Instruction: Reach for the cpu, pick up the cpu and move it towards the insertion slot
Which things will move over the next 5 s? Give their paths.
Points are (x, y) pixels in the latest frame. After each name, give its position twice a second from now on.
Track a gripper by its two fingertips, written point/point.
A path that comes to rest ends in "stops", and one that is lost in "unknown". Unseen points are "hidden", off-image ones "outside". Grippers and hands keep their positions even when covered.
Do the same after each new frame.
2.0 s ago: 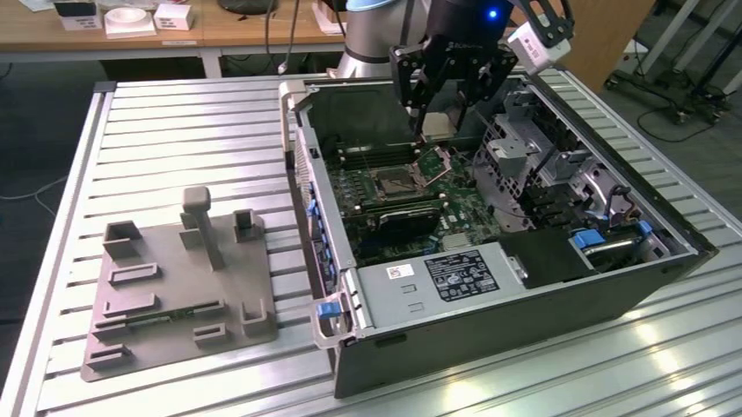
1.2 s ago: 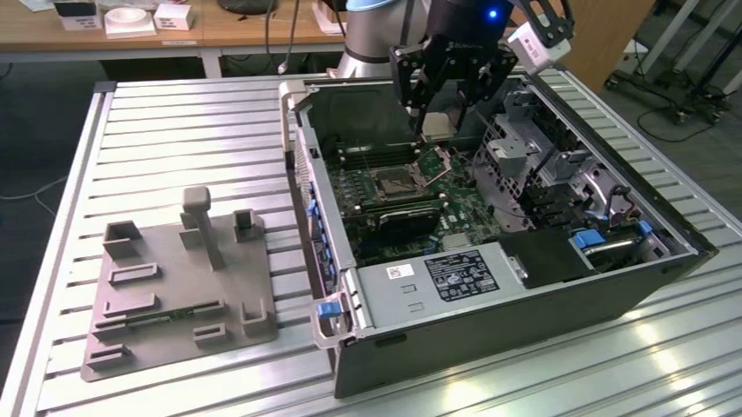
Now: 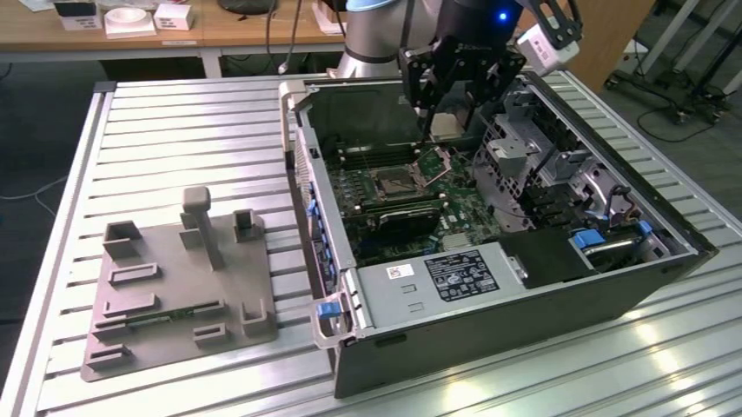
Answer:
square silver CPU: (446, 126) (443, 123) (439, 119) (435, 116) (431, 114) (428, 111) stops
gripper: (460, 129)/(428, 132) (459, 128)/(427, 130) (454, 123)/(423, 126) (449, 118)/(419, 121) (445, 116)/(415, 118) (442, 114)/(412, 116) stops

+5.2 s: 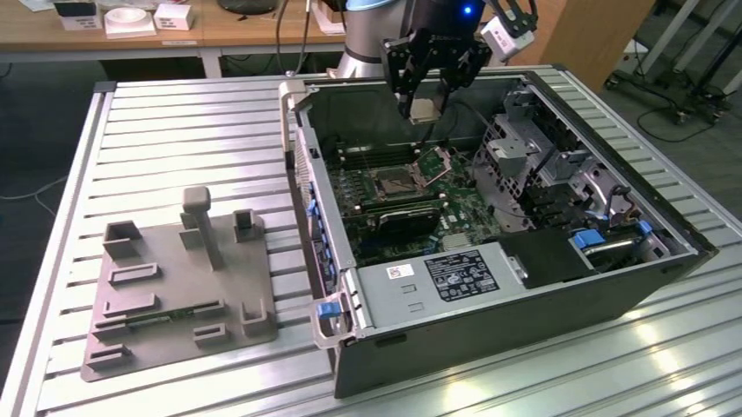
square silver CPU: (423, 110) (422, 110) (420, 107) (416, 103) (415, 103) (414, 102) (413, 102) (412, 102) (409, 99) stops
gripper: (437, 113)/(408, 115) (437, 112)/(408, 115) (435, 110)/(406, 112) (430, 105)/(402, 107) (430, 106)/(401, 108) (430, 107)/(400, 108) (427, 104)/(398, 104) (426, 104)/(398, 106) (424, 102)/(396, 104) stops

